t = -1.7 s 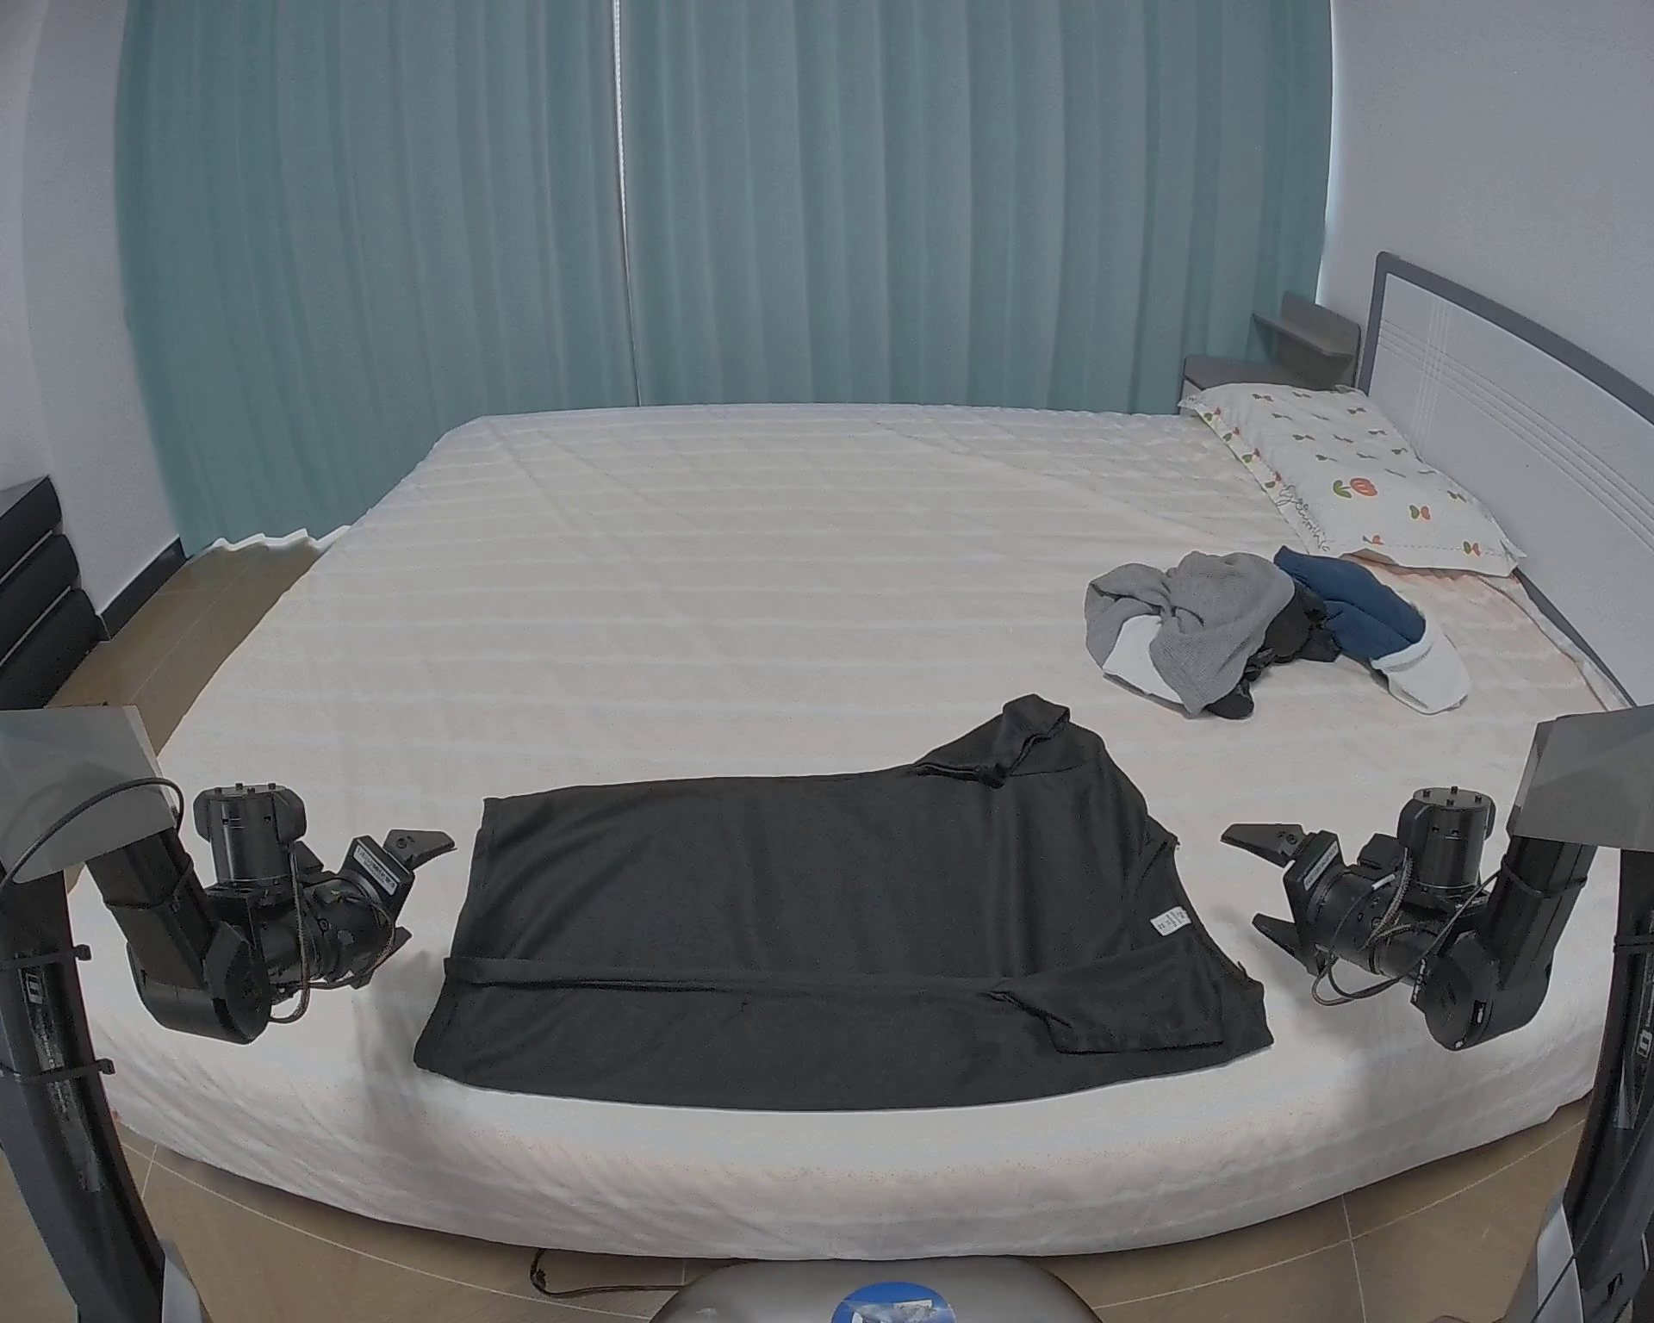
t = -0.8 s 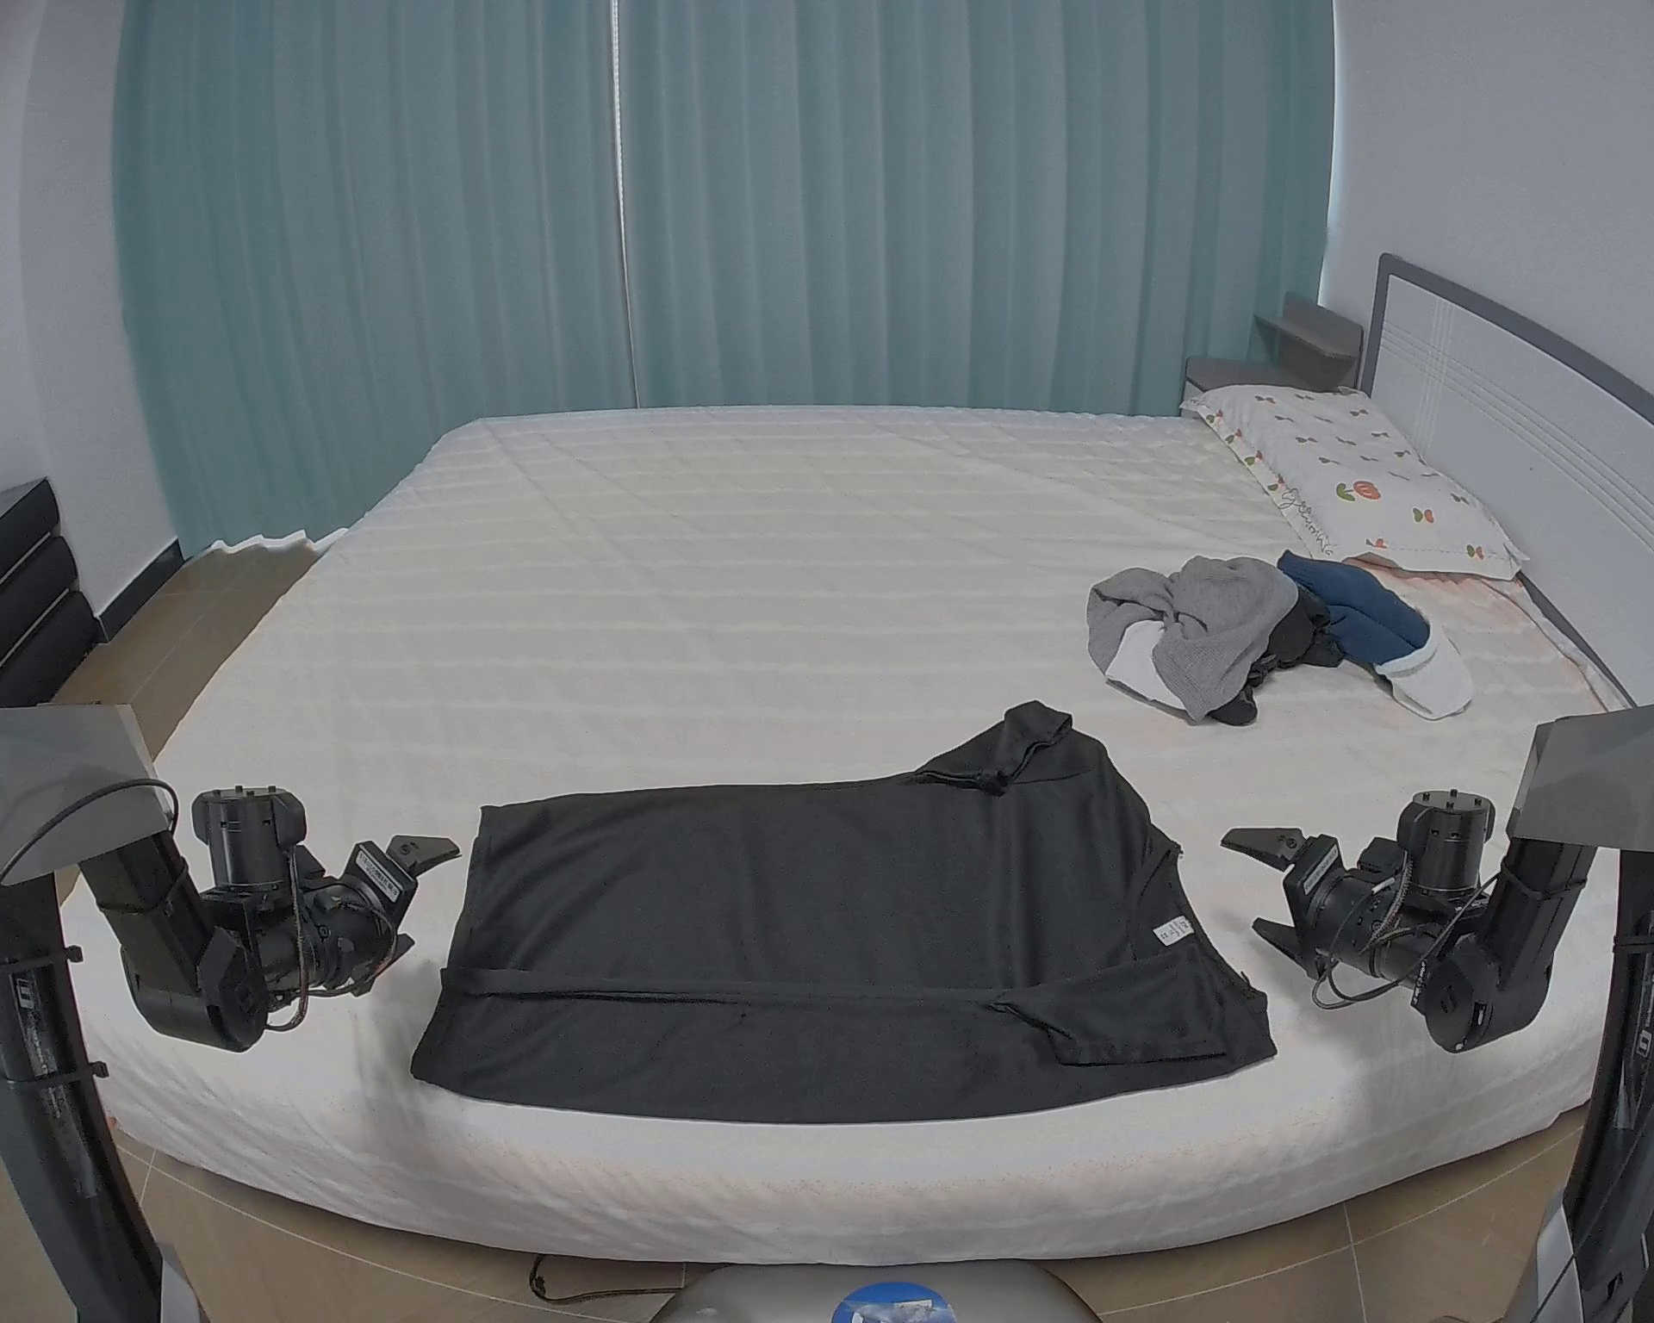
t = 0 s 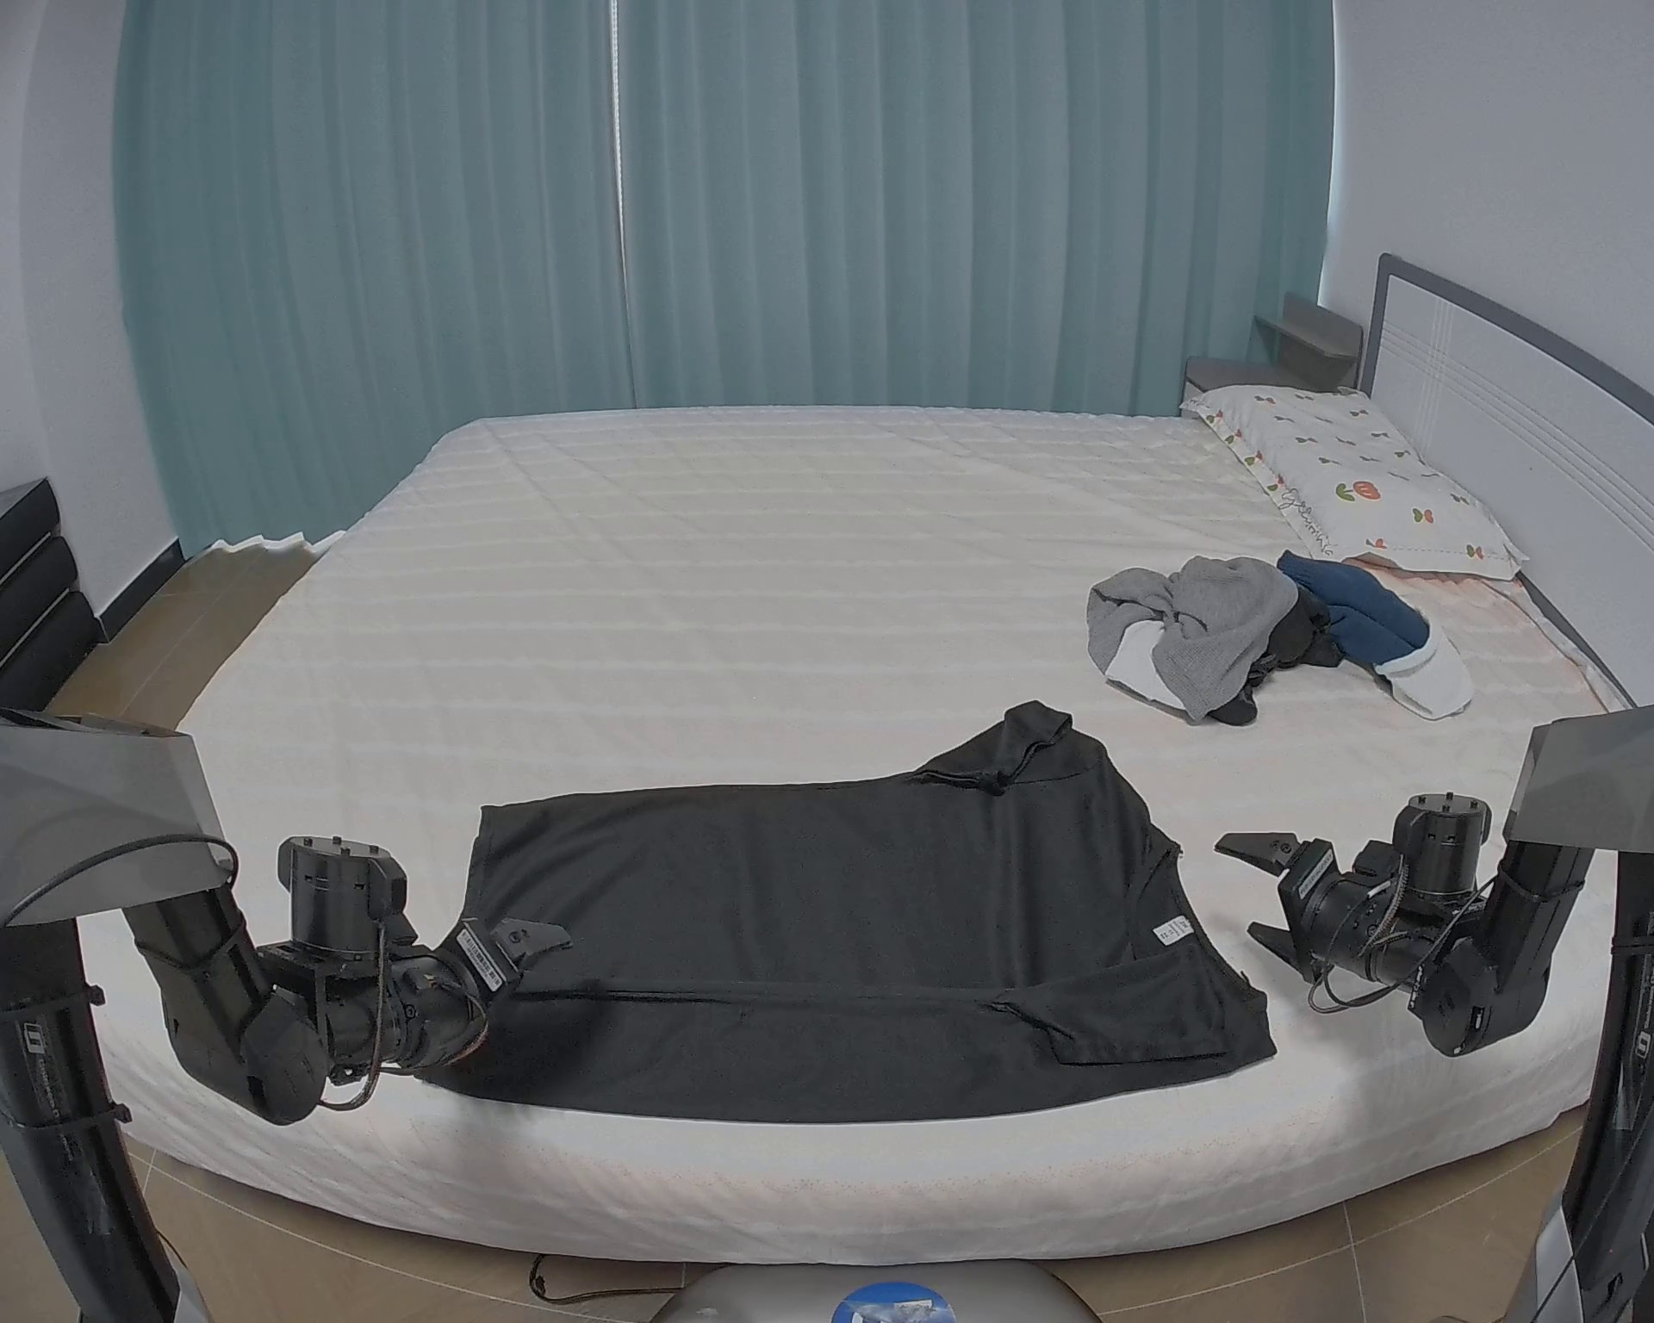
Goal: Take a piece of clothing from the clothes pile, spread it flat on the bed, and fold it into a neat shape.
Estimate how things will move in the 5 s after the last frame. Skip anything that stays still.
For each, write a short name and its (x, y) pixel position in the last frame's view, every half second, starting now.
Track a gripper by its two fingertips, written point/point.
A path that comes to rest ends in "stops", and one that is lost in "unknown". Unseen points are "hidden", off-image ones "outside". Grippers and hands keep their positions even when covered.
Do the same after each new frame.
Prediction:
black T-shirt: (858, 941) (858, 941) (858, 941) (858, 941) (858, 941) (858, 941) (857, 943) (853, 971) (865, 981) (879, 988) (881, 990)
robot's left gripper: (493, 1014)/(563, 940) (495, 984)/(567, 911) (481, 938)/(536, 850) (440, 911)/(485, 820) (405, 917)/(449, 828) (404, 928)/(447, 840) (406, 934)/(450, 846) (406, 933)/(451, 845) (404, 930)/(449, 842) stops

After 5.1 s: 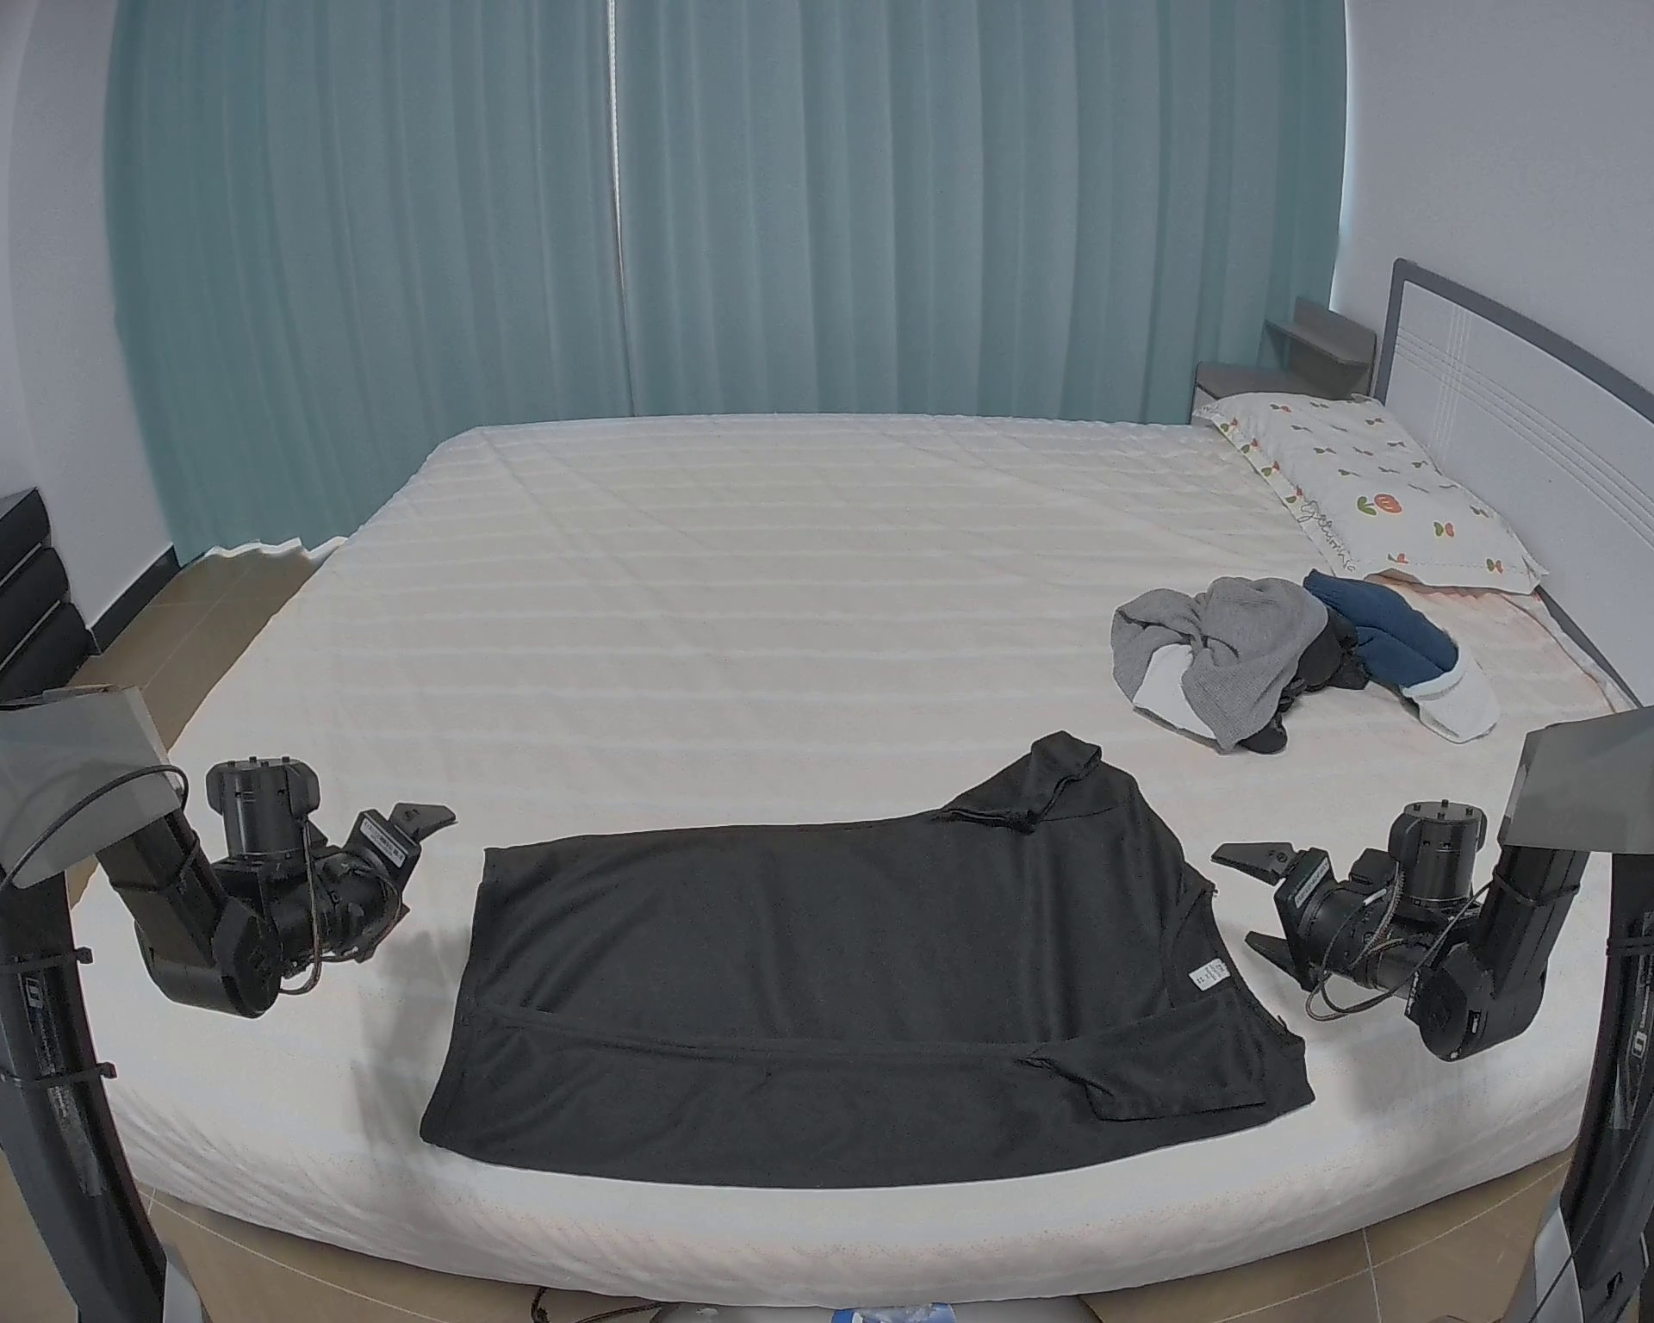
robot's left gripper: (404, 907)/(449, 818) (436, 807)/(493, 732) (485, 864)/(556, 809) (492, 871)/(551, 826) (490, 823)/(494, 818) (485, 840)/(490, 835) (481, 848)/(486, 844) (468, 851)/(473, 847) (468, 849)/(473, 845) (470, 848)/(474, 843) (464, 829)/(468, 825)
robot's right gripper: (1222, 844)/(1252, 926) (1214, 852)/(1245, 932) (1201, 869)/(1237, 945) (1200, 870)/(1236, 947) (1200, 871)/(1236, 947) (1183, 832)/(1222, 908) (1120, 733)/(1188, 789) (1074, 729)/(1150, 774) (1074, 740)/(1146, 784) (1123, 761)/(1127, 763) (1151, 731)/(1154, 734)

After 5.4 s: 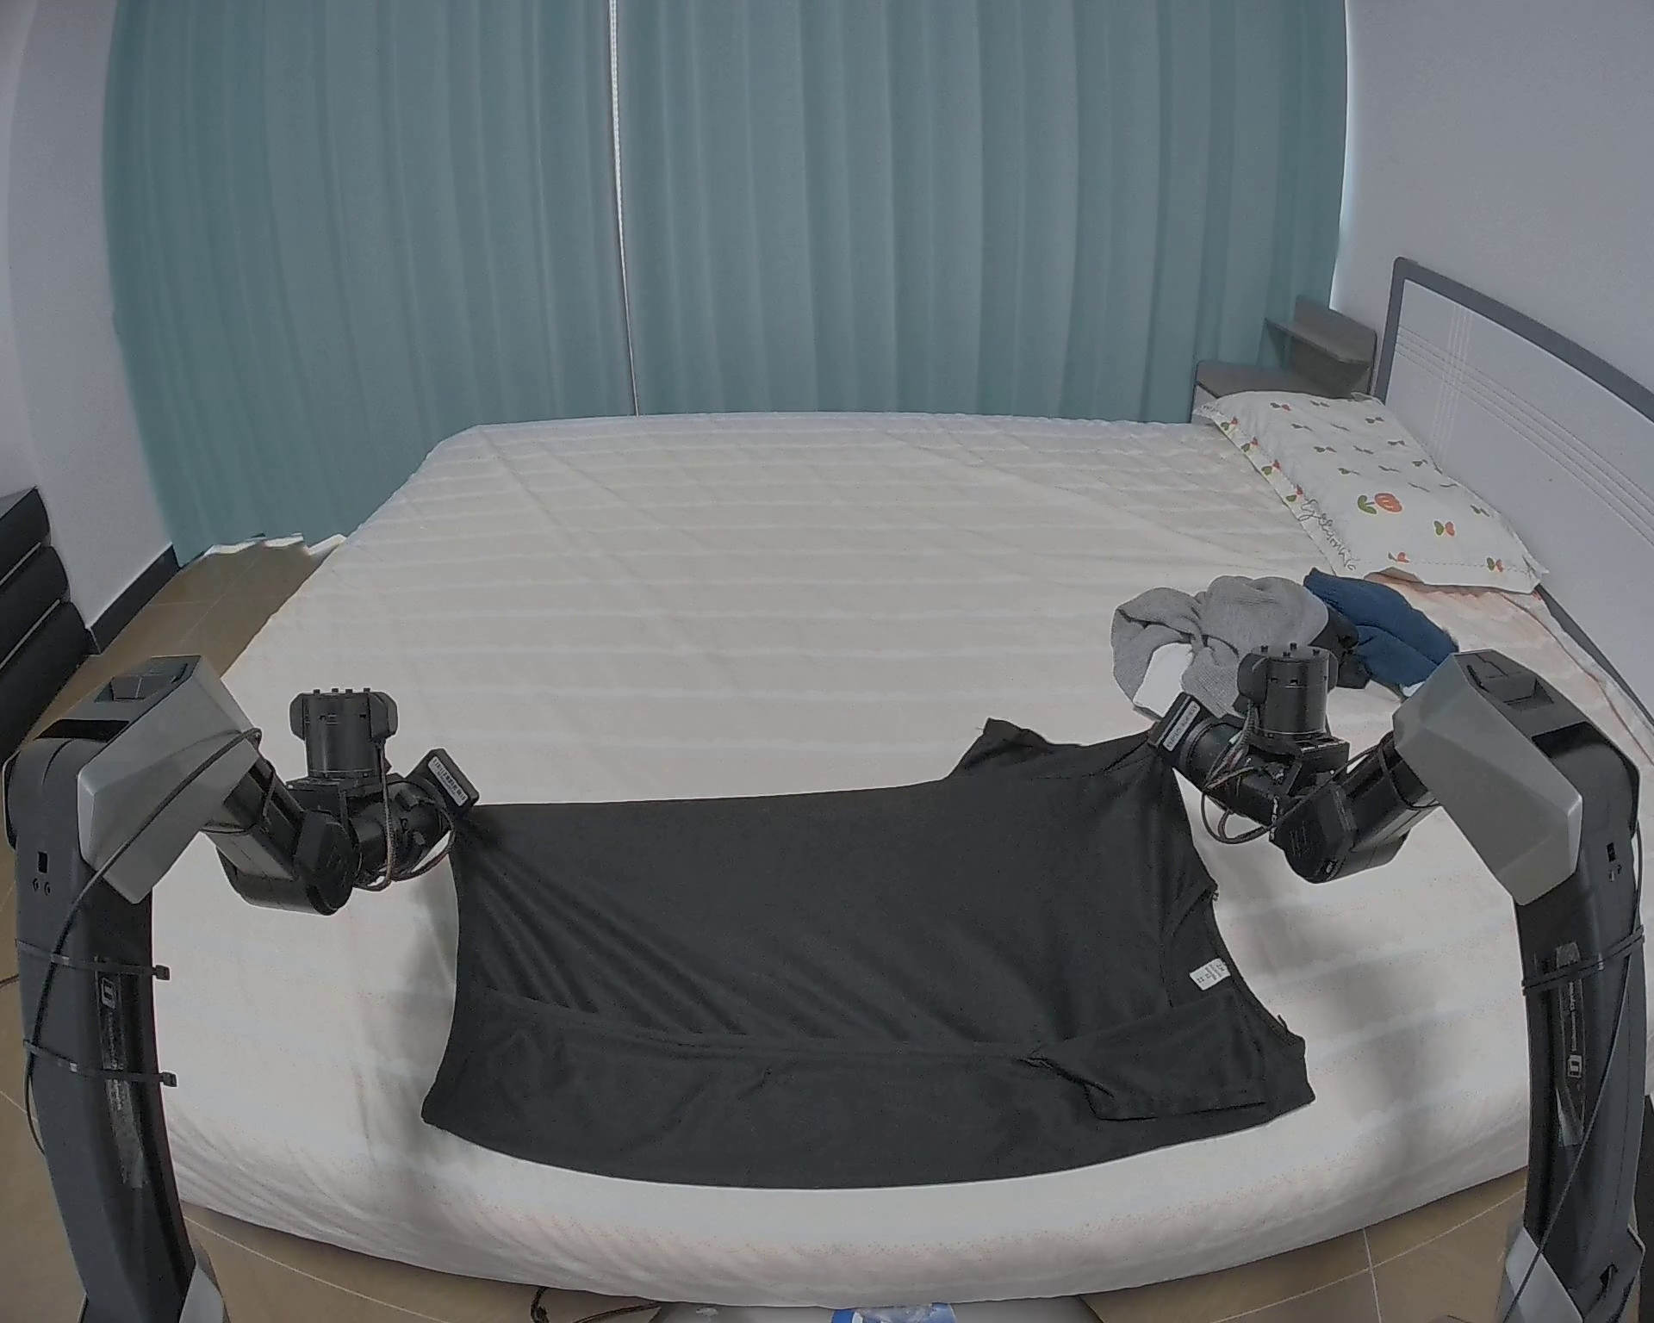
black T-shirt: (866, 969) (866, 974) (866, 972) (866, 971) (866, 969) (866, 966) (866, 977) (868, 1003) (872, 1021) (873, 1035) (873, 1042)
robot's left gripper: (459, 804)/(463, 799) (459, 812)/(463, 808) (462, 808)/(466, 804) (471, 802)/(476, 798) (470, 799)/(475, 795) (459, 793)/(464, 789) (457, 811)/(462, 807) (455, 843)/(461, 840) (462, 906)/(469, 906) (454, 946)/(461, 947) (446, 973)/(452, 975)
robot's right gripper: (1164, 720)/(1168, 723) (1175, 726)/(1178, 729) (1197, 726)/(1200, 729) (1208, 732)/(1211, 735) (1218, 746)/(1221, 750) (1220, 728)/(1223, 732) (1219, 742)/(1222, 746) (1219, 788)/(1222, 791) (1221, 861)/(1224, 863) (1234, 913)/(1237, 915) (1240, 947)/(1243, 948)

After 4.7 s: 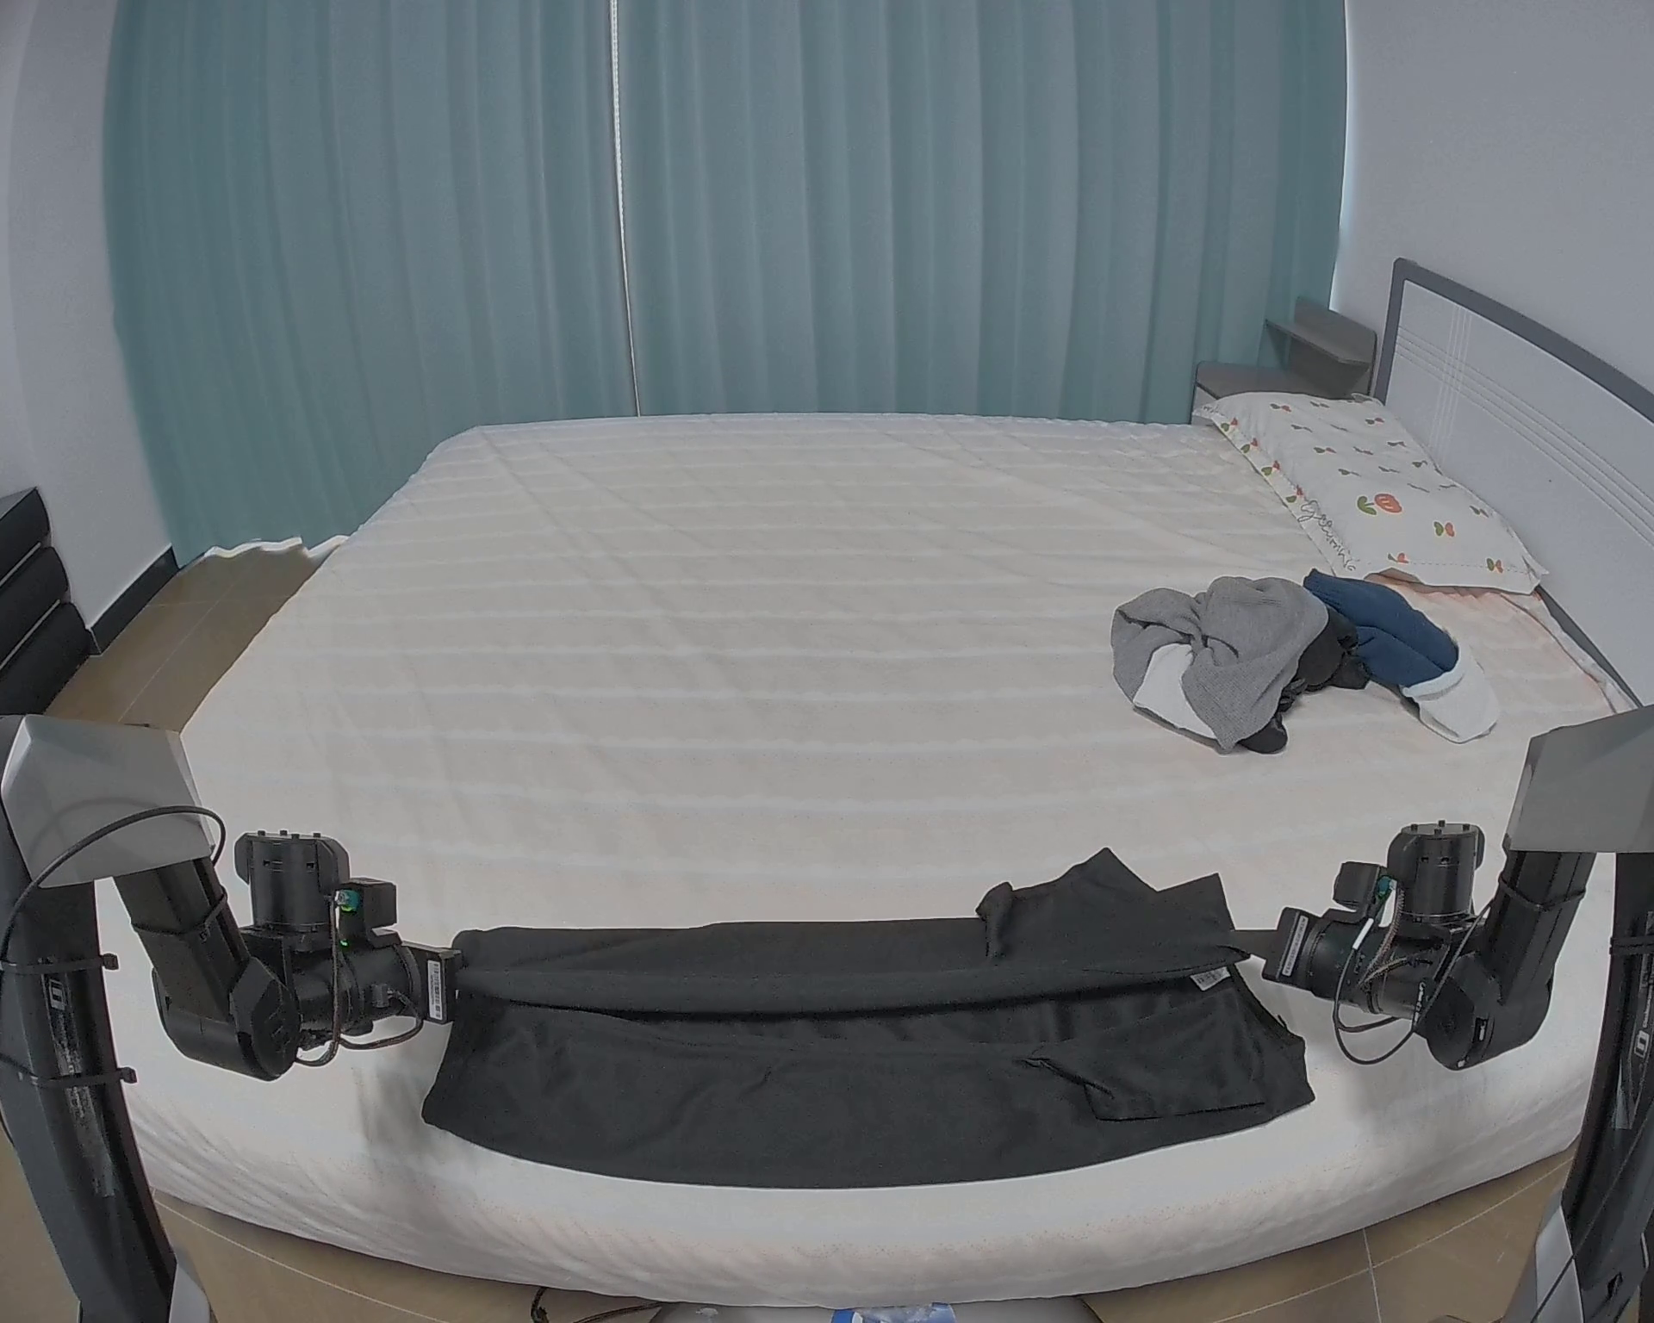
robot's left gripper: (448, 955)/(454, 957) (448, 984)/(455, 986) (414, 983)/(497, 1010) (392, 937)/(483, 948) (431, 923)/(509, 883) (453, 950)/(521, 916) (468, 899)/(473, 896) (459, 860)/(462, 856) (454, 879)/(457, 875) stops
robot's right gripper: (1239, 925)/(1242, 926) (1236, 957)/(1240, 957) (1206, 969)/(1266, 986) (1229, 909)/(1279, 952) (1230, 887)/(1271, 943) (1221, 902)/(1262, 957) (1223, 892)/(1264, 947) (1223, 865)/(1262, 924) (1204, 830)/(1246, 890) (1173, 839)/(1217, 896) (1217, 862)/(1220, 866)

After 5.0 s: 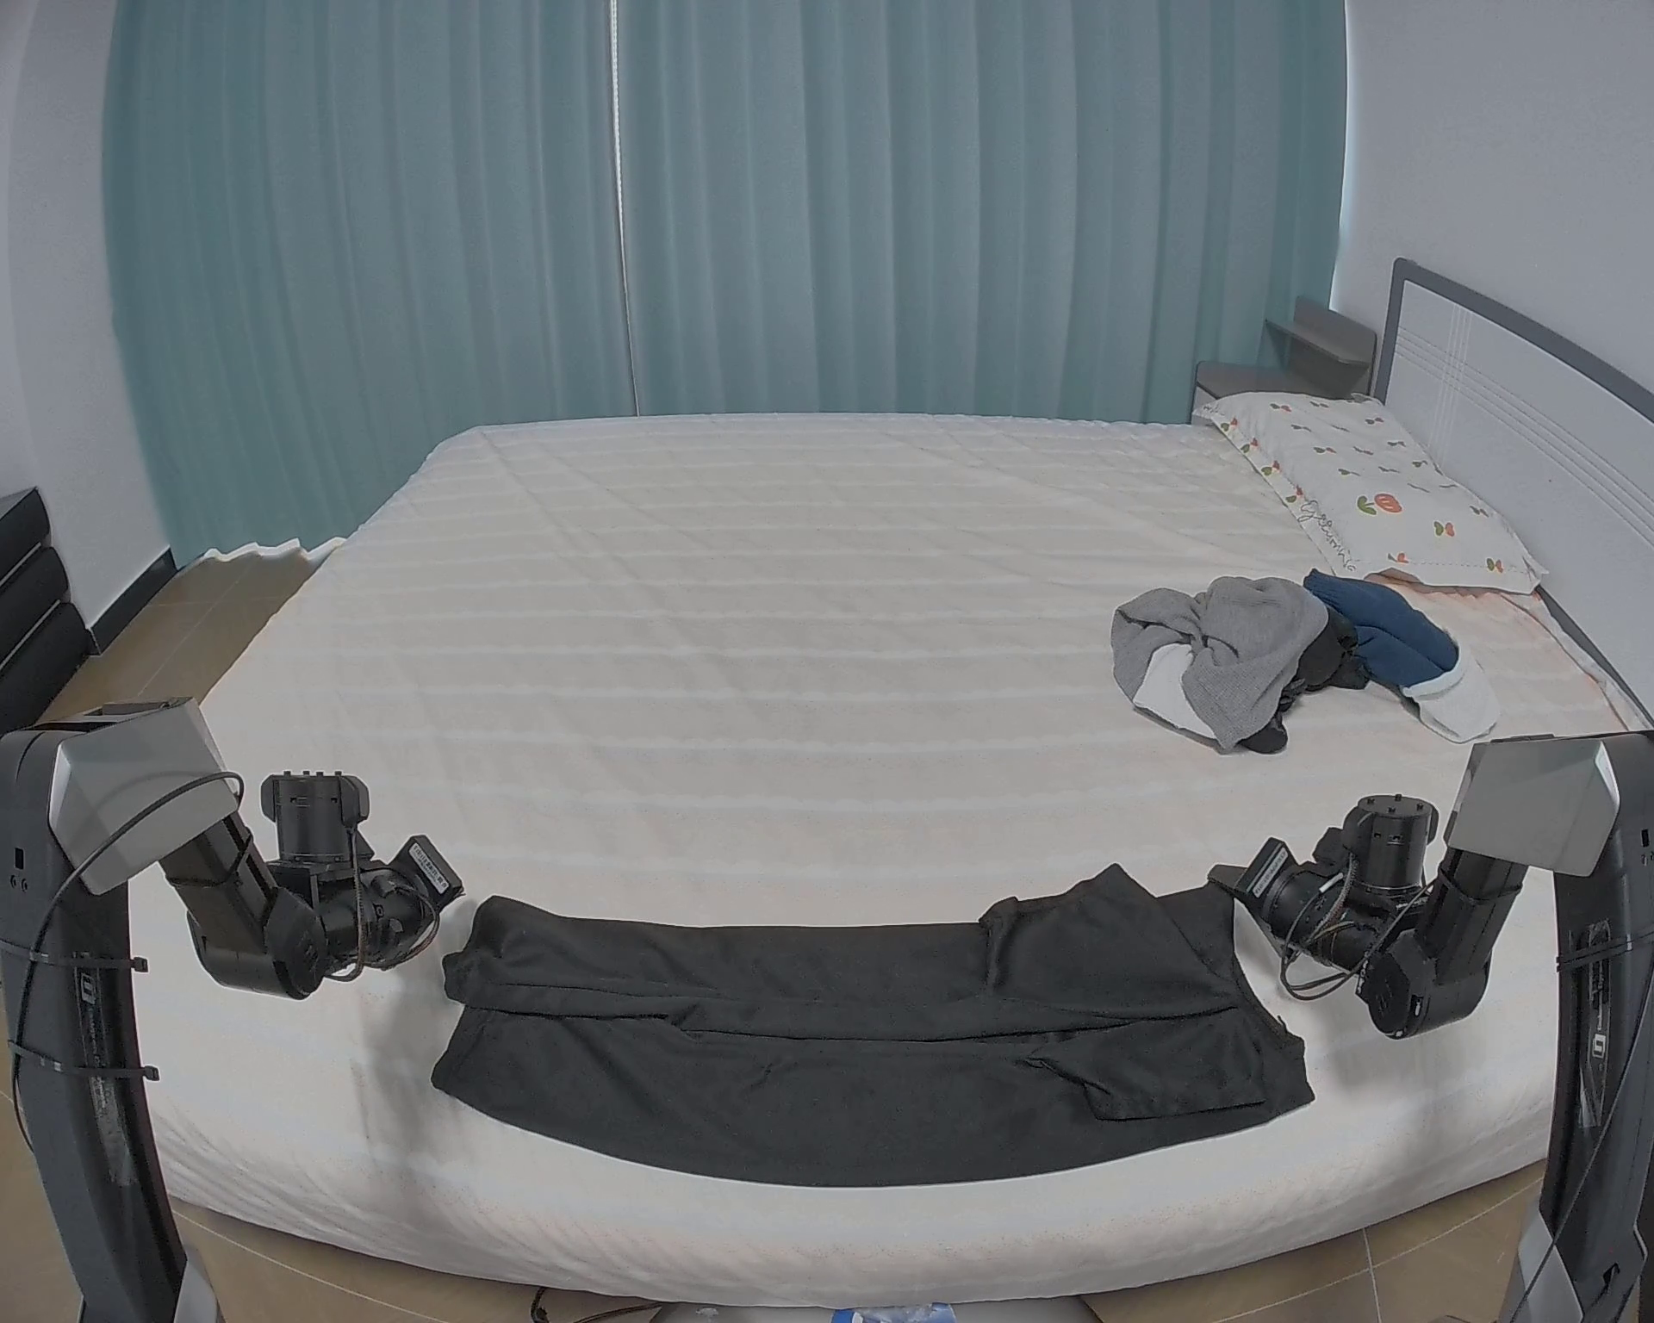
black T-shirt: (871, 1036) (872, 1015) (873, 994) (873, 976) stops
robot's left gripper: (455, 892)/(459, 888) (454, 899)/(457, 895) (441, 902)/(445, 898) (438, 959)/(443, 953) (424, 976)/(494, 918) (452, 980)/(523, 931) (472, 986)/(475, 984) (449, 1014)/(453, 1011) (444, 1036)/(448, 1034) (407, 1026)/(474, 986) (413, 977)/(473, 899)
robot's right gripper: (1217, 862)/(1220, 866) (1204, 840)/(1238, 890) (1230, 804)/(1263, 881) (1223, 816)/(1257, 892) stops

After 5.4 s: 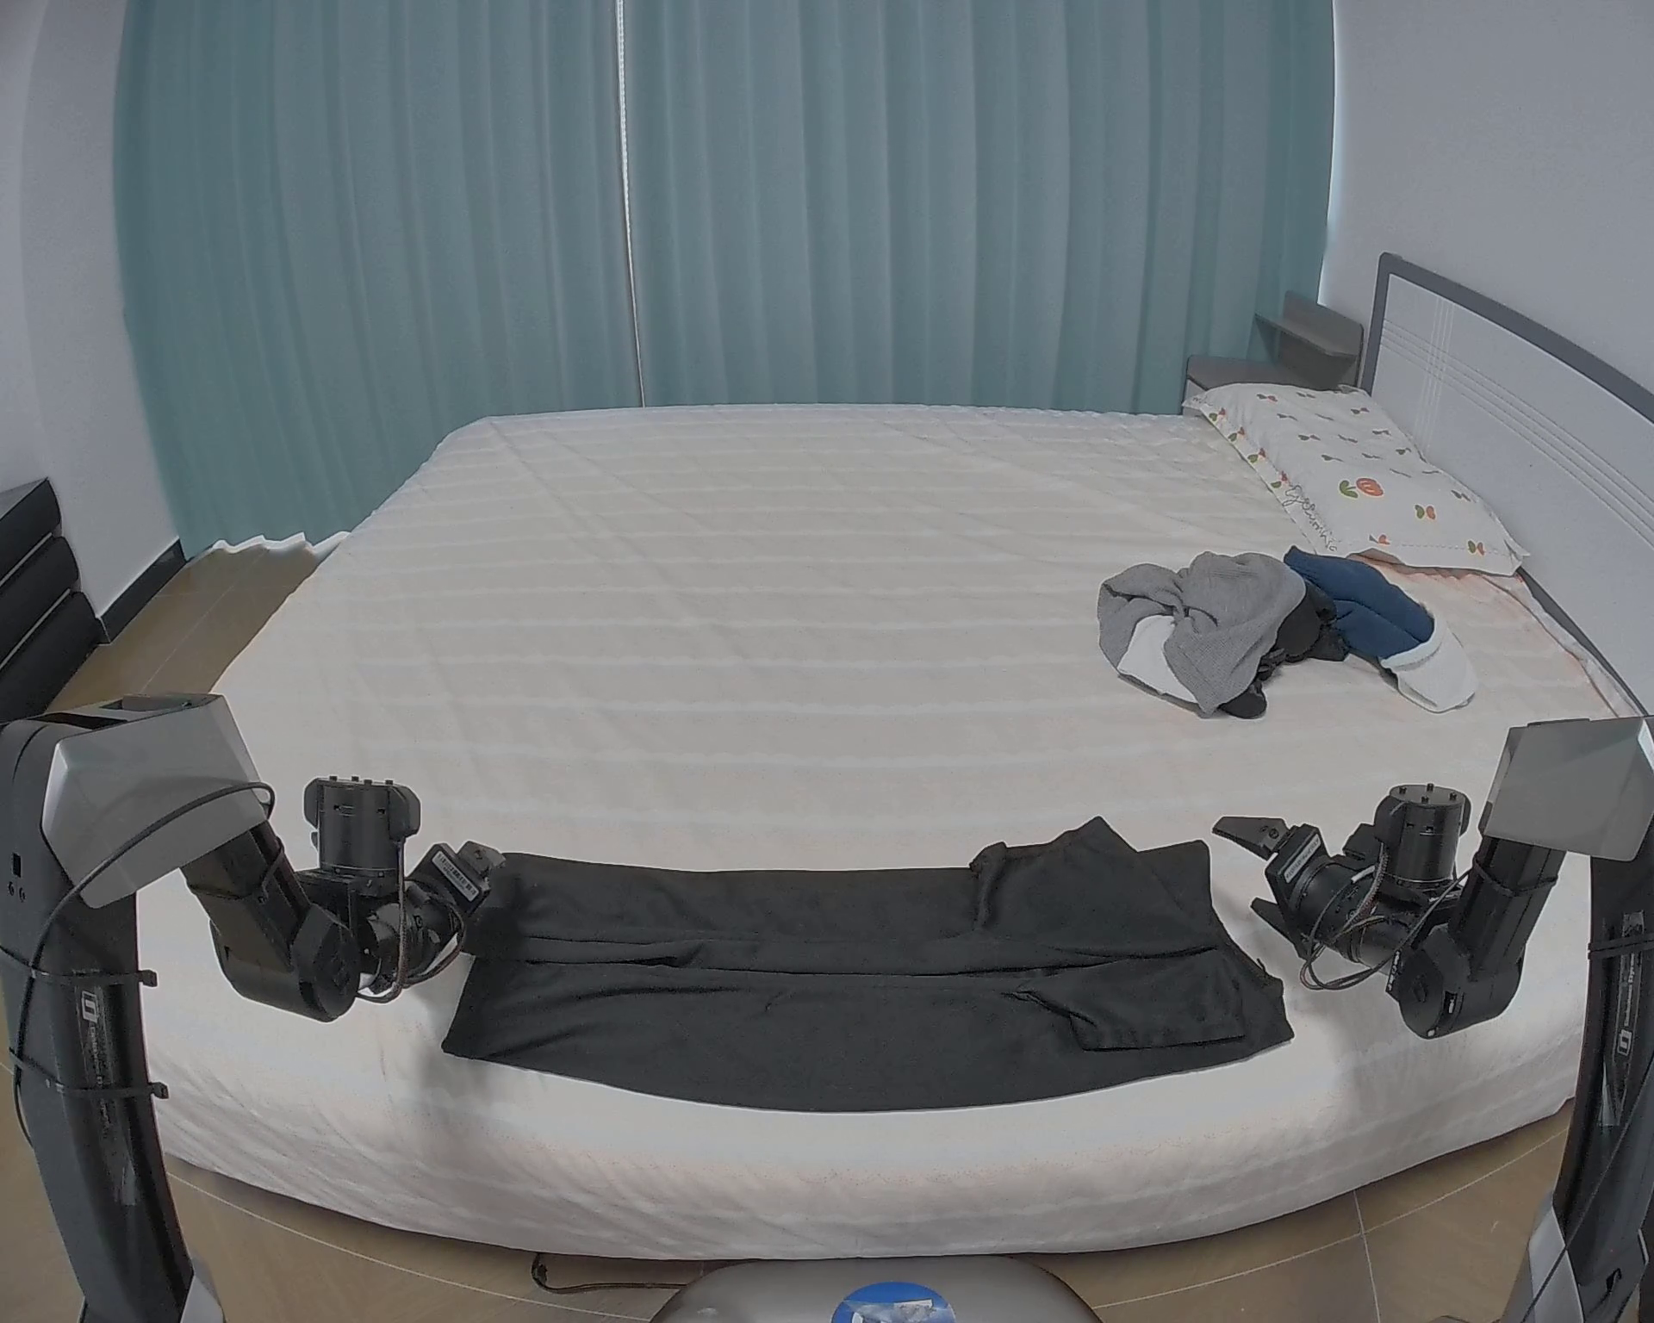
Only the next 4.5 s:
robot's left gripper: (433, 939)/(498, 862) (460, 944)/(514, 878) (466, 873)/(470, 868) (464, 851)/(468, 846) (462, 855)/(466, 850) (462, 858)/(466, 853) (464, 826)/(467, 821) (467, 740)/(471, 735) (471, 881)/(476, 877) (466, 939)/(471, 936)
robot's right gripper: (1223, 817)/(1258, 893) (1218, 816)/(1254, 892) (1217, 788)/(1267, 867) (1194, 843)/(1256, 925) (1164, 859)/(1226, 943) (1176, 893)/(1193, 915) (1192, 833)/(1195, 837) (1195, 740)/(1197, 745) (1201, 866)/(1205, 870) (1206, 898)/(1209, 902)

